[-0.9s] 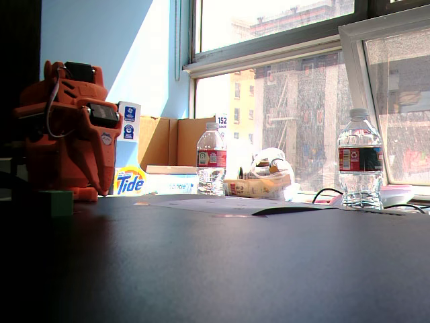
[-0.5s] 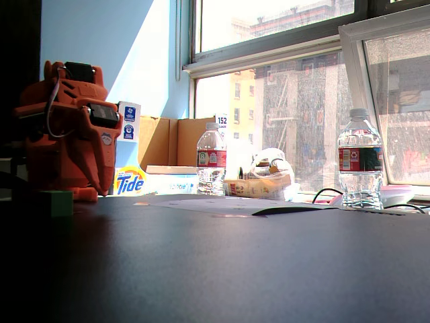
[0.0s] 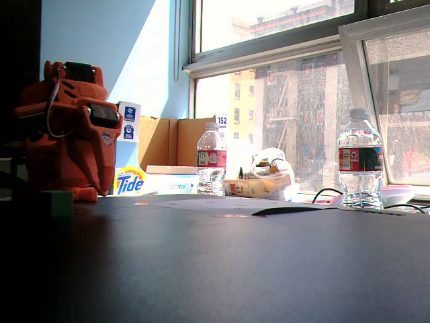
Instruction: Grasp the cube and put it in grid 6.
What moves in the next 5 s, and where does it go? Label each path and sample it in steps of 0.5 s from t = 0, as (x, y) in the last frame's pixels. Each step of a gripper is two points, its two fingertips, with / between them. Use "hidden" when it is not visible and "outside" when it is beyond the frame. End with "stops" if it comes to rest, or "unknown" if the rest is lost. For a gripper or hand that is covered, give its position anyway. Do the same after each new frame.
green cube: (56, 203) (56, 203) (56, 203) (56, 203) (56, 203) (56, 203) (56, 203) (49, 203) (93, 158) (180, 160) (202, 185)
orange robot gripper: (102, 194)/(105, 196) (102, 195)/(105, 196) (97, 194)/(101, 193) (85, 183)/(93, 173) (61, 180)/(67, 170) (59, 189)/(63, 183) (56, 199)/(60, 196) (53, 203)/(56, 208) (90, 158)/(104, 164) (171, 158)/(191, 166) (193, 181)/(214, 193)

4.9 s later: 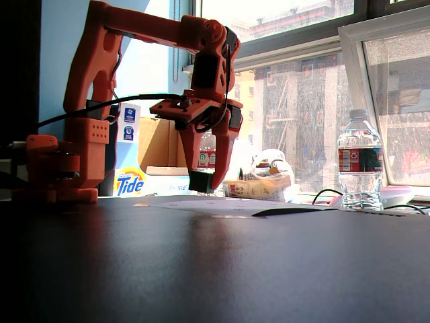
green cube: (202, 182) (204, 199) stops
orange robot gripper: (193, 178)/(213, 190) (194, 192)/(217, 204) (149, 137)/(162, 139) (104, 81)/(107, 75) (109, 132)/(112, 129) (115, 184)/(118, 184) (114, 196)/(117, 197) (113, 195)/(116, 197) (114, 194)/(118, 195) stops

